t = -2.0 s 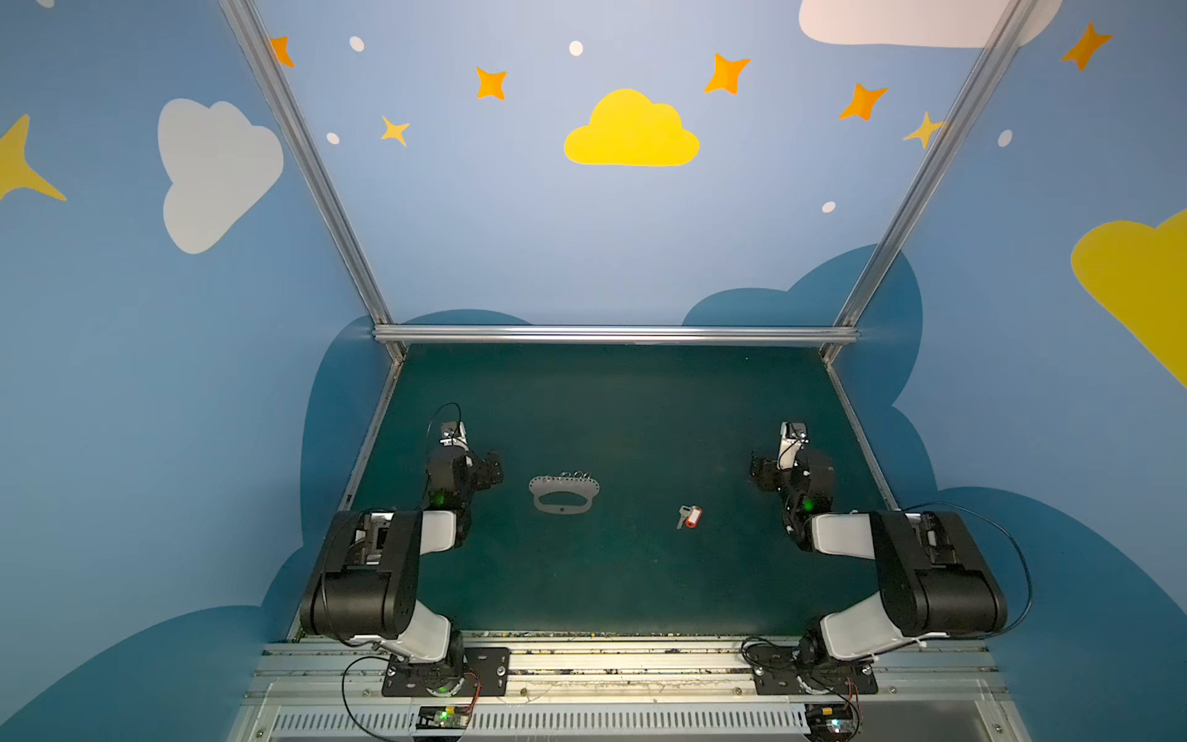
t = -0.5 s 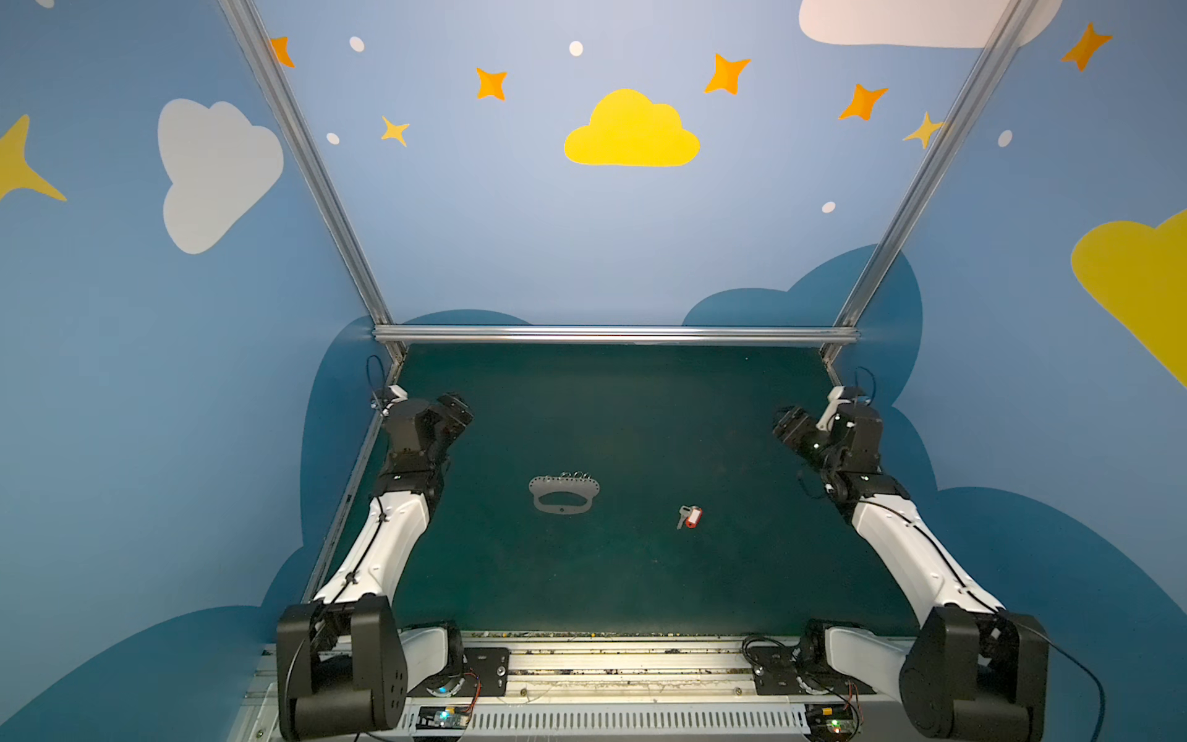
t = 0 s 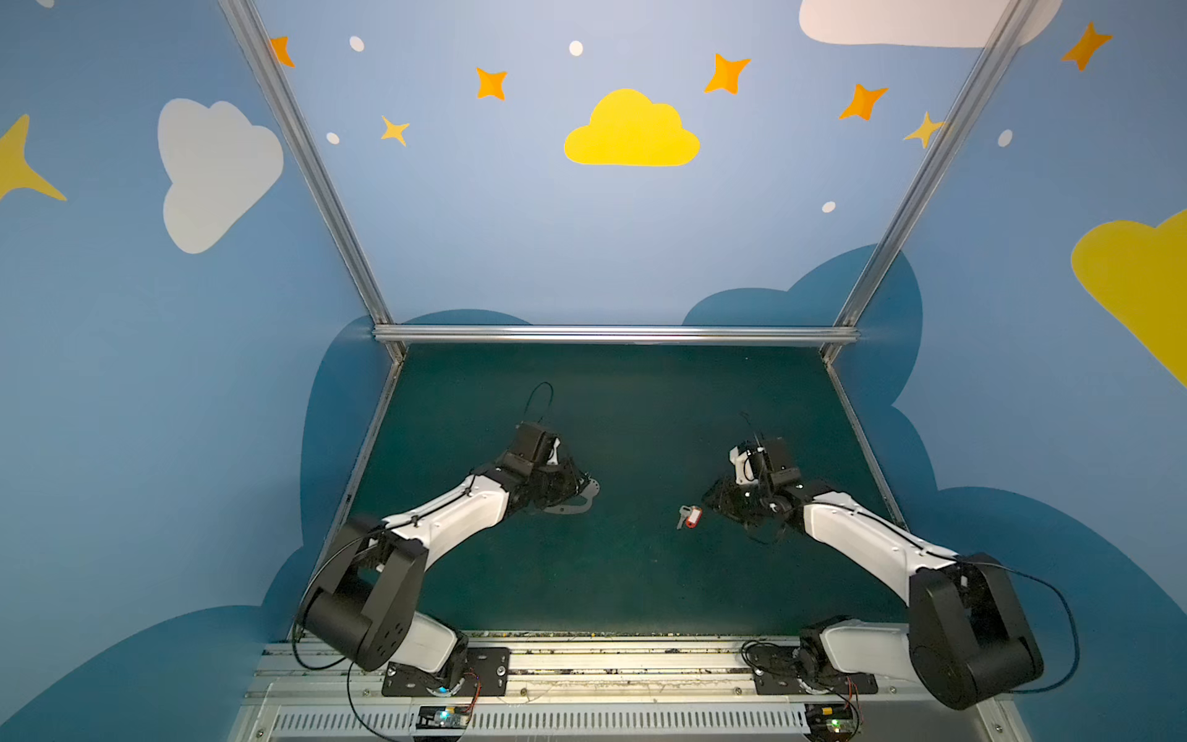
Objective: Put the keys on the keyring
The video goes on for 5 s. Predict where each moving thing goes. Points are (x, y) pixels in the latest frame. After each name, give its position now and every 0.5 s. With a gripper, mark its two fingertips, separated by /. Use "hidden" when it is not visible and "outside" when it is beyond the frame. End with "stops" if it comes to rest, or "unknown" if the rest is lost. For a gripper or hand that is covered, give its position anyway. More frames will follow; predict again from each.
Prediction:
left gripper: (582, 479)/(586, 486) (601, 475)/(603, 484) (599, 475)/(601, 484) (608, 477)/(610, 487) (630, 480)/(632, 490) (666, 480)/(664, 490) (679, 488)/(671, 495) stops
right gripper: (707, 495)/(707, 505) (686, 506)/(690, 518) (666, 490)/(670, 497) (673, 499)/(675, 505) (674, 500)/(676, 505) (679, 503)/(681, 506) stops

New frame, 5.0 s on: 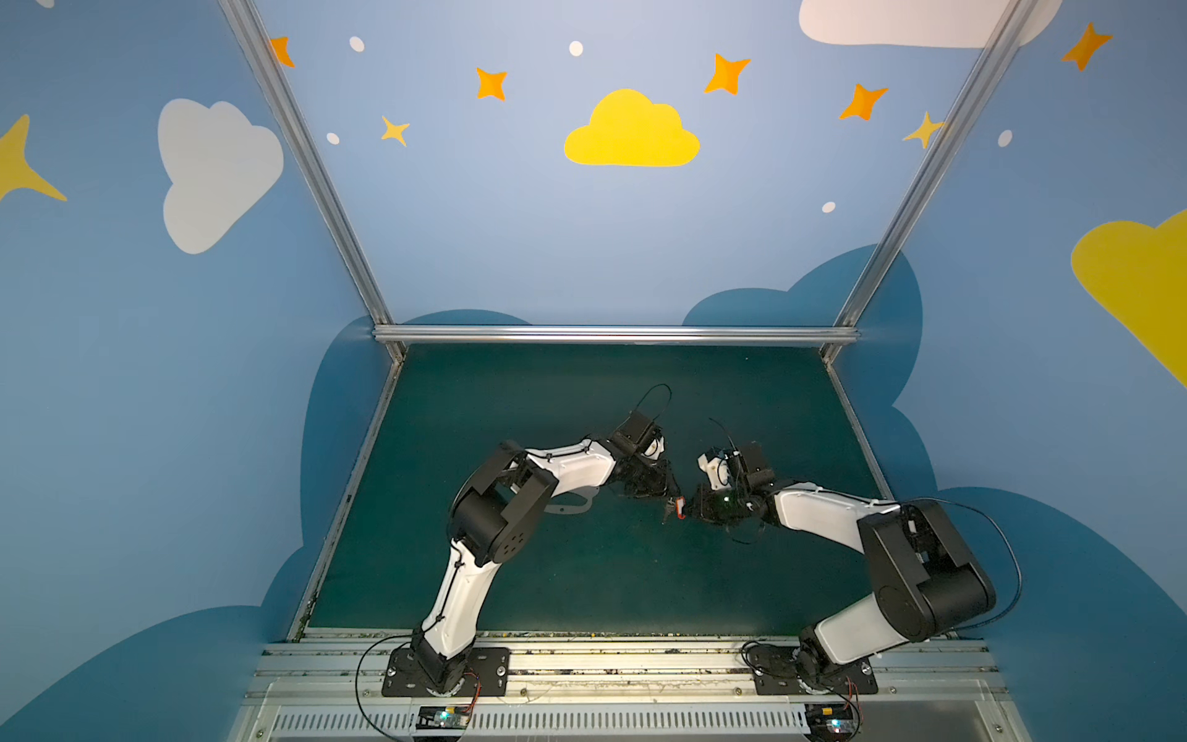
key with red tag and ring: (675, 506) (675, 506) (675, 506) (677, 503) (678, 485) (678, 467) (668, 460) (681, 456) (660, 529) (636, 534) (637, 534)
left gripper: (681, 492)/(673, 497) (683, 486)/(675, 493) (682, 492)/(675, 497) (680, 492)/(677, 494) (678, 474)/(675, 476) (676, 456)/(674, 459) (675, 445)/(673, 449) (681, 440)/(681, 443) (679, 436)/(679, 441) (659, 464)/(657, 471) (637, 503)/(632, 513)
right gripper: (683, 505)/(684, 508) (684, 505)/(686, 508) (684, 505)/(686, 508) (685, 501)/(686, 505) (687, 482)/(688, 487) (689, 464)/(689, 469) (692, 443)/(692, 447) (683, 443)/(683, 447) (681, 443)/(681, 447) (682, 469)/(683, 475) (687, 498)/(688, 505)

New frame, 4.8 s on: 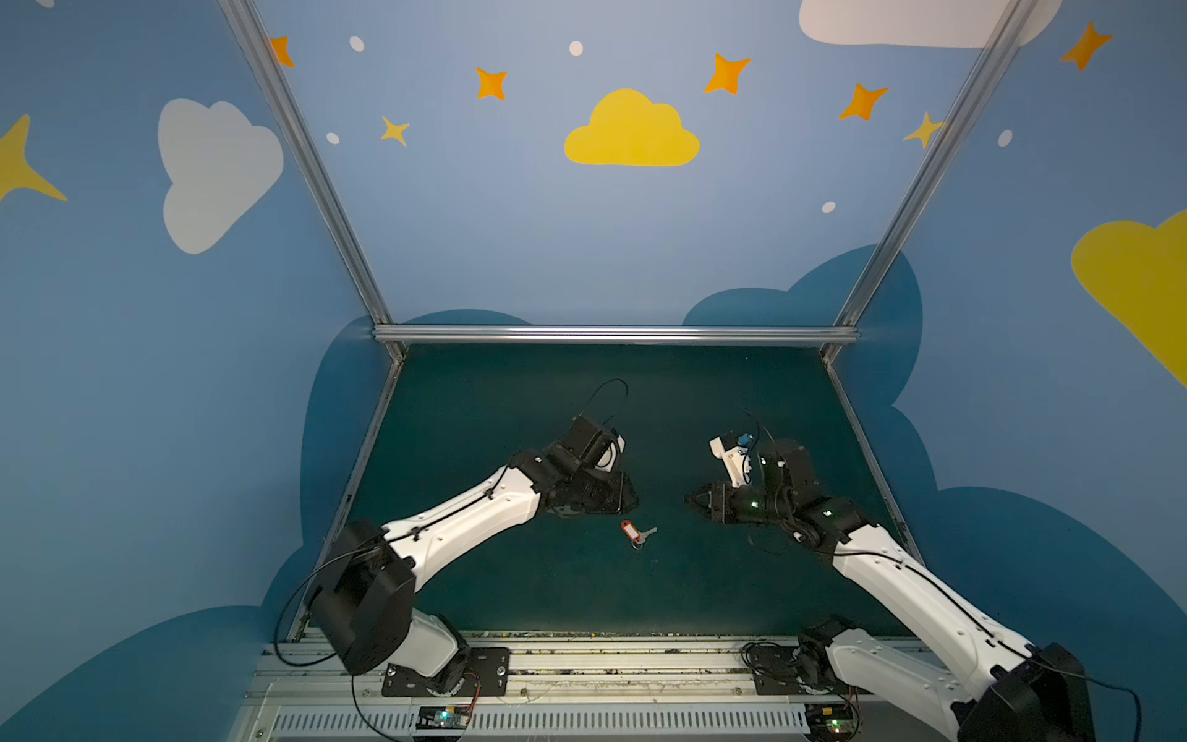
key with red tag and ring: (636, 534) (638, 533) (640, 532) (642, 488) (657, 467) (666, 466) (664, 458) (664, 450) stops
left gripper: (636, 497)/(631, 508) (639, 513)/(634, 520) (642, 529)/(638, 532) (648, 482)/(645, 486) (657, 461)/(657, 464) (664, 459)/(664, 463) (666, 452)/(666, 456) (670, 444)/(670, 448) (677, 442)/(677, 446) (678, 443)/(678, 448) (657, 441)/(654, 448)
right gripper: (686, 495)/(688, 503) (687, 502)/(689, 509) (688, 508)/(690, 516) (682, 490)/(683, 497) (678, 458)/(677, 470) (670, 454)/(668, 471) (677, 458)/(675, 469) (681, 459)/(680, 464) (672, 458)/(672, 463) (674, 446)/(673, 452) (672, 443)/(671, 447)

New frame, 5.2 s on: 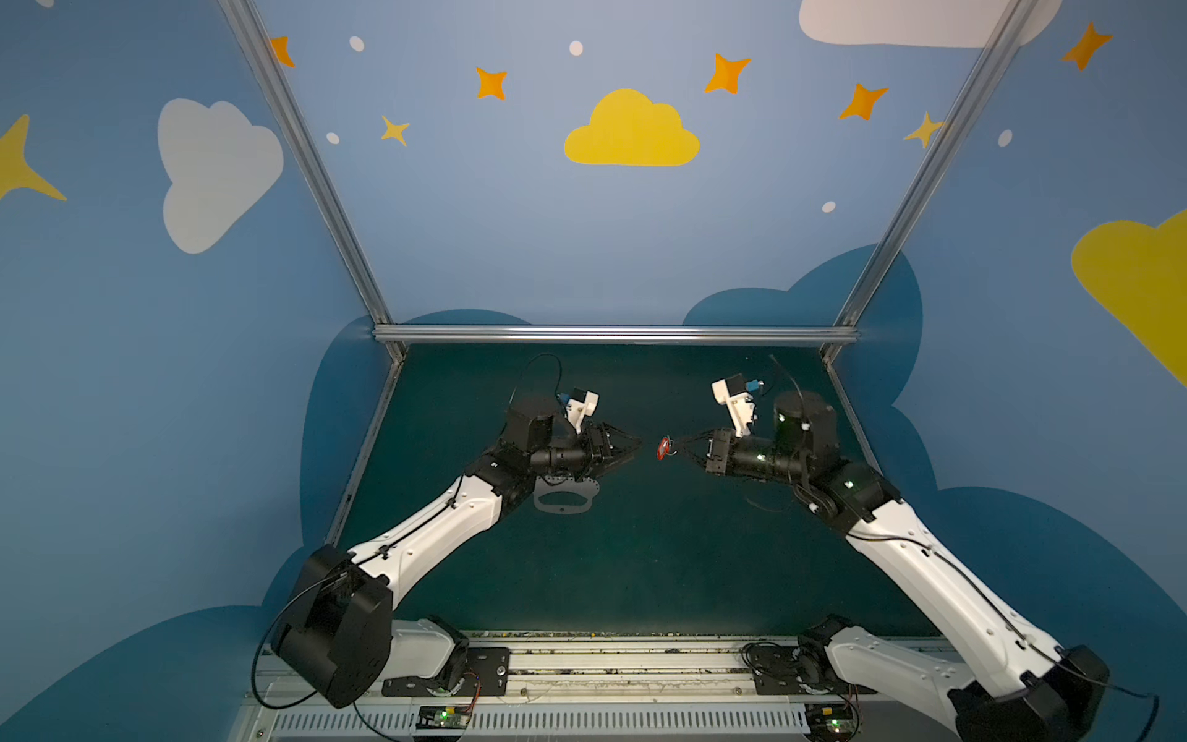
key with red tag and ring: (666, 447) (658, 514) (654, 509) (658, 495) (664, 482) (666, 480) (667, 477) (666, 471) stops
left gripper: (642, 440)/(638, 447) (631, 447)/(629, 454) (648, 461)/(647, 465) (656, 467)/(656, 471) (661, 471)/(661, 475) (664, 470)/(664, 474) (665, 468)/(665, 472) (664, 462)/(664, 465) stops
right gripper: (670, 443)/(670, 447) (660, 506)/(662, 510) (654, 493)/(654, 496) (658, 478)/(658, 481) (664, 465)/(664, 469) (666, 462)/(666, 466) (670, 460)/(670, 465) (680, 458)/(680, 472) (673, 455)/(673, 464) (666, 453)/(666, 456) (658, 460)/(658, 464)

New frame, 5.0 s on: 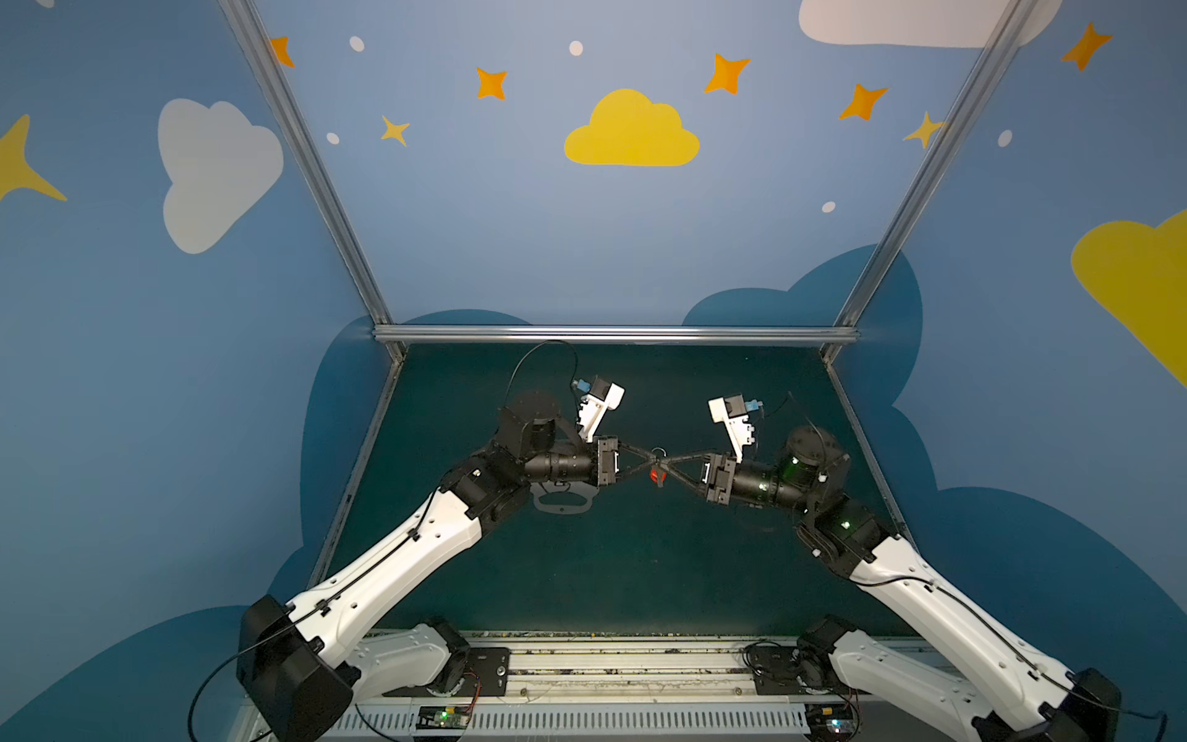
key with red tag and ring: (658, 469) (658, 469) (649, 467) (640, 464) (636, 471) (632, 464) (635, 459) (636, 461) (636, 464) (633, 472) (632, 477)
left gripper: (660, 458)/(660, 462) (660, 458)/(660, 462) (636, 444)/(636, 449) (612, 430)/(612, 436) (608, 441)/(608, 447) (608, 436)/(608, 441) (631, 444)/(631, 448) (636, 440)/(636, 444) (632, 434)/(632, 440) (629, 437)/(629, 443) (636, 443)/(636, 447)
right gripper: (658, 460)/(658, 464) (660, 458)/(660, 462) (653, 453)/(653, 456) (645, 447)/(645, 451) (638, 451)/(638, 454) (634, 445)/(634, 449) (639, 441)/(639, 444) (640, 442)/(640, 446) (640, 447)/(640, 450) (635, 456)/(635, 459) (632, 460)/(632, 464)

